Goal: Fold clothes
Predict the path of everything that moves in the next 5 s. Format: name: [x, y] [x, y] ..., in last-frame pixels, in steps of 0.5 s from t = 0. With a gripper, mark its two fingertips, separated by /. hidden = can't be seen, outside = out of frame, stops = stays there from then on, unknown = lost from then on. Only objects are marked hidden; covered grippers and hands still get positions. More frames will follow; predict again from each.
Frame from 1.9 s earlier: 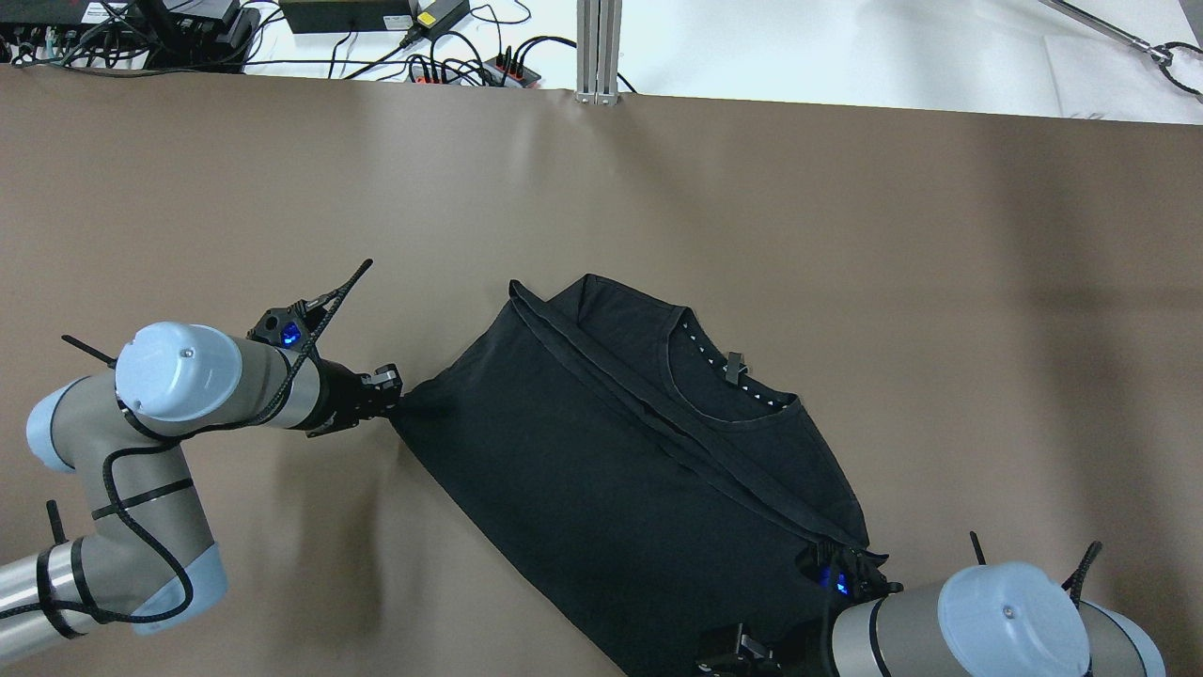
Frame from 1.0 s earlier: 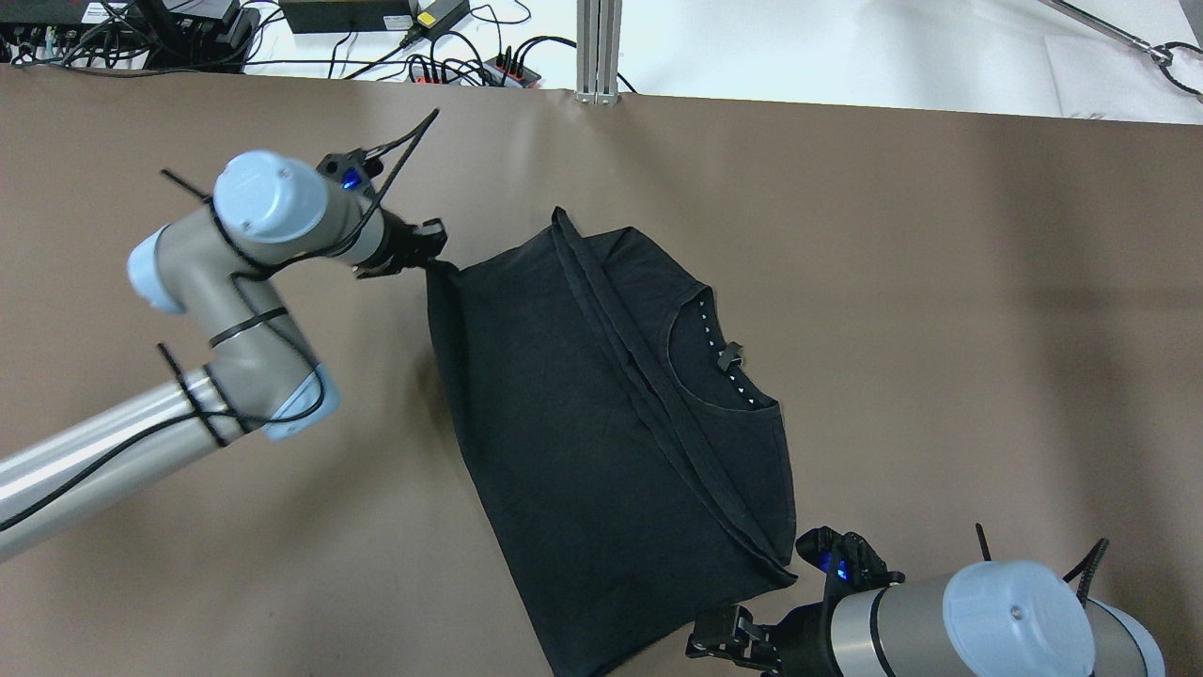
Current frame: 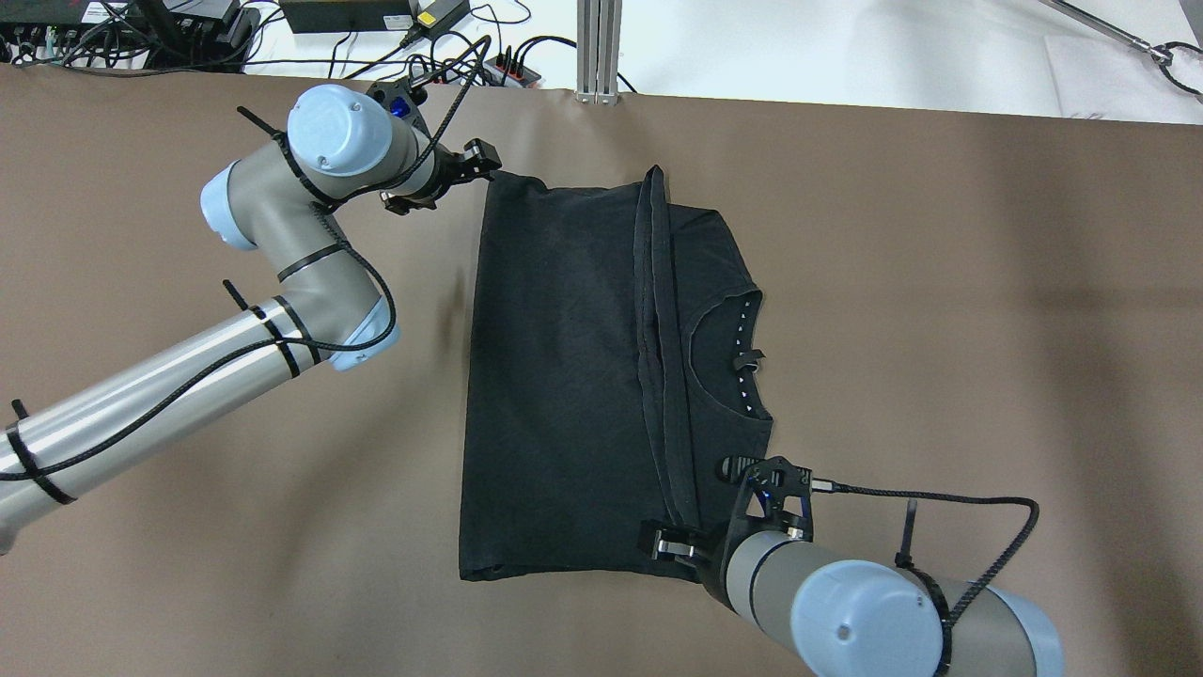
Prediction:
black T-shirt: [600, 376] [600, 376] [600, 376] [600, 376] [600, 376] [600, 376] [624, 420] [627, 434] [630, 446] stops
robot's left gripper: [443, 198]/[491, 175] [401, 221]/[453, 195] [396, 230]/[448, 203] [400, 238]/[451, 211] [402, 241]/[453, 213] [404, 244]/[454, 216] [405, 243]/[455, 214] [405, 243]/[455, 214] [396, 248]/[446, 218] [376, 257]/[426, 226] [378, 261]/[428, 230]
robot's right gripper: [648, 528]/[716, 540] [674, 539]/[701, 531] [682, 541]/[704, 533] [678, 544]/[702, 534] [676, 543]/[696, 535] [711, 523]/[711, 523] [737, 619]/[738, 619] [715, 609]/[740, 607] [670, 541]/[739, 527] [675, 538]/[740, 516] [694, 535]/[726, 524]

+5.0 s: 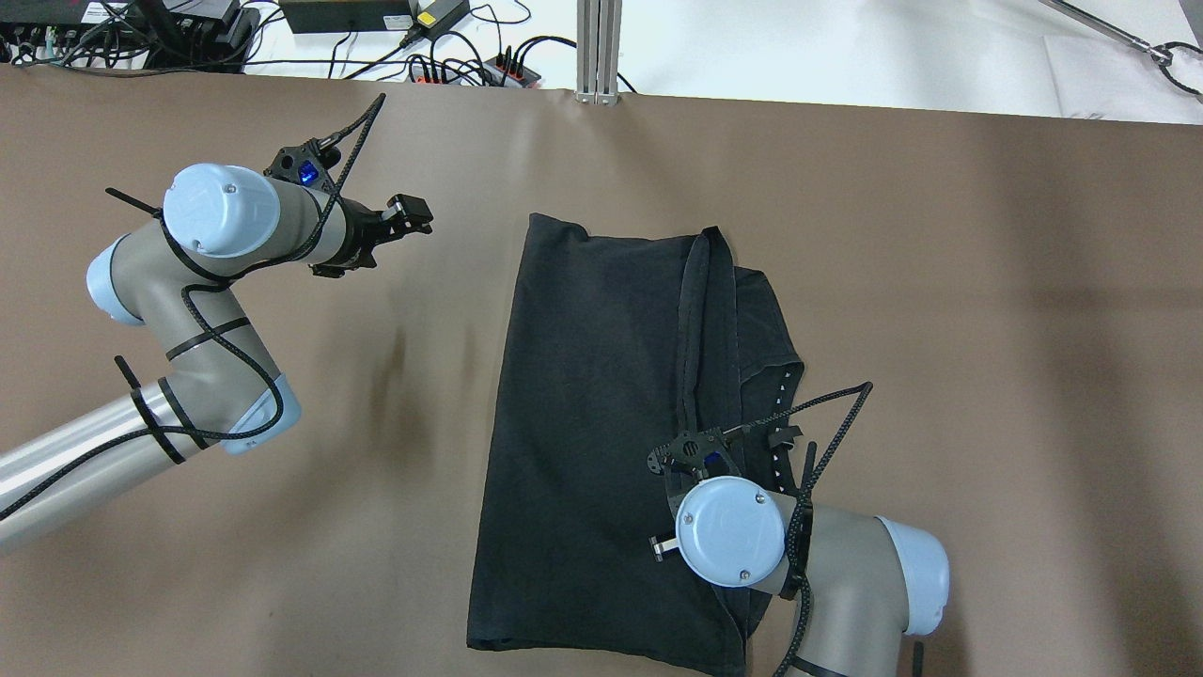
black T-shirt: [630, 446] [630, 446] [630, 446] [630, 446] [630, 446] [630, 446] [639, 456] [664, 483] stops
robot's right gripper: [694, 535]/[726, 524] [689, 540]/[721, 529] [682, 558]/[714, 546] [690, 558]/[715, 549] [696, 556]/[710, 551] [706, 554]/[706, 554] [768, 574]/[769, 574] [784, 615]/[789, 615] [746, 565]/[802, 556] [714, 472]/[781, 457] [735, 433]/[798, 415]

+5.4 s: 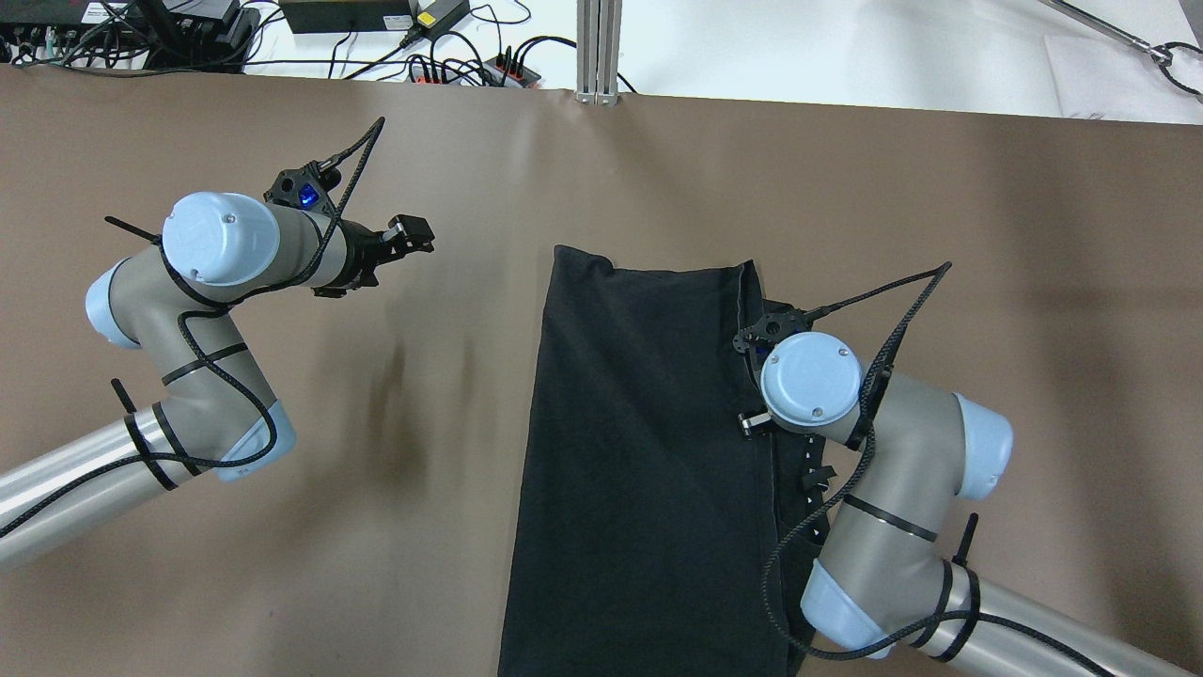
robot's left gripper: [377, 276]/[428, 245] [381, 274]/[432, 242] [396, 281]/[447, 246] [398, 271]/[449, 234] [401, 273]/[454, 236] [412, 284]/[466, 248] [423, 293]/[476, 257] [430, 301]/[483, 265] [417, 355]/[468, 313] [448, 543]/[495, 501] [467, 641]/[503, 607]
robot's right gripper: [767, 426]/[829, 404] [792, 430]/[862, 426] [728, 500]/[788, 544] [744, 607]/[779, 655] [743, 635]/outside [740, 654]/outside [749, 667]/outside [752, 671]/[757, 675] stops

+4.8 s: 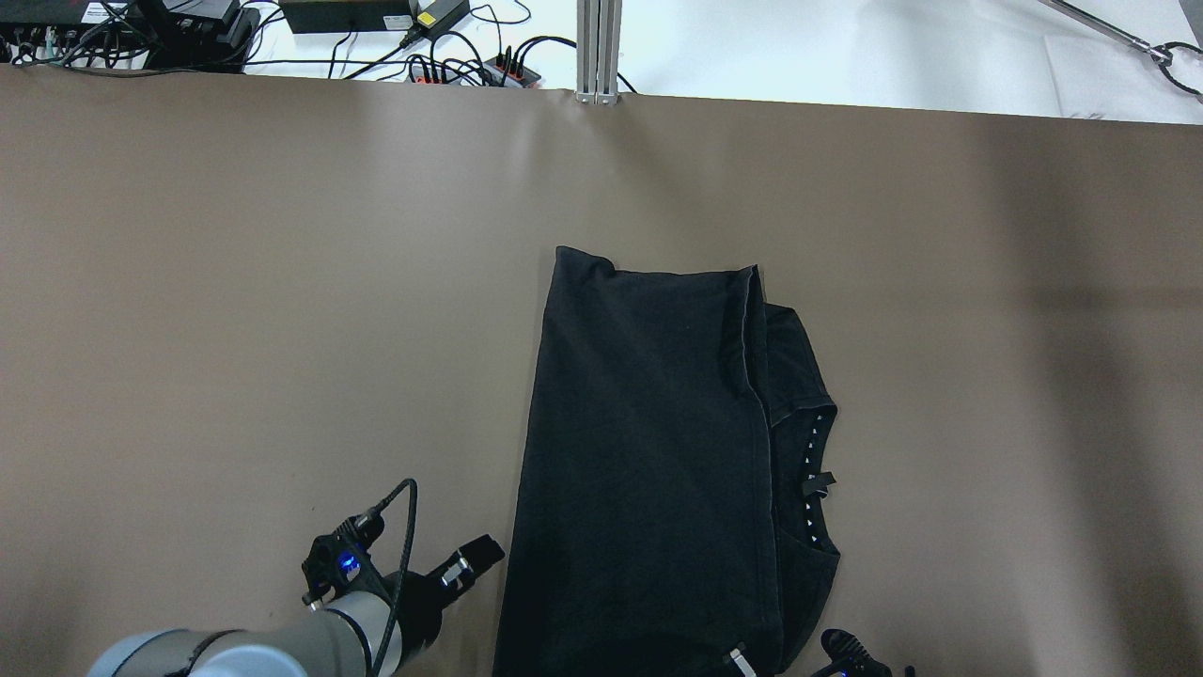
black T-shirt: [662, 485] [662, 485] [662, 485] [662, 485] [661, 488] [659, 483] [663, 441] [667, 407] [664, 385] [657, 373] [656, 372]
robot's left gripper: [459, 609]/[500, 572] [469, 663]/[503, 633] outside/[507, 649] [495, 670]/[509, 656] [497, 658]/[497, 657] [490, 615]/[491, 614] [502, 447]/[503, 446] [530, 368]/[531, 367] [554, 272]/[555, 271] [536, 224]/[568, 193] [499, 216]/[551, 181]
robot's right gripper: [746, 673]/outside [744, 674]/outside [742, 673]/outside [744, 672]/outside [741, 670]/outside [735, 622]/[739, 630] [749, 486]/[753, 493] [762, 425]/[765, 432] [760, 325]/[770, 342] [766, 243]/[805, 291] [798, 257]/[850, 293]

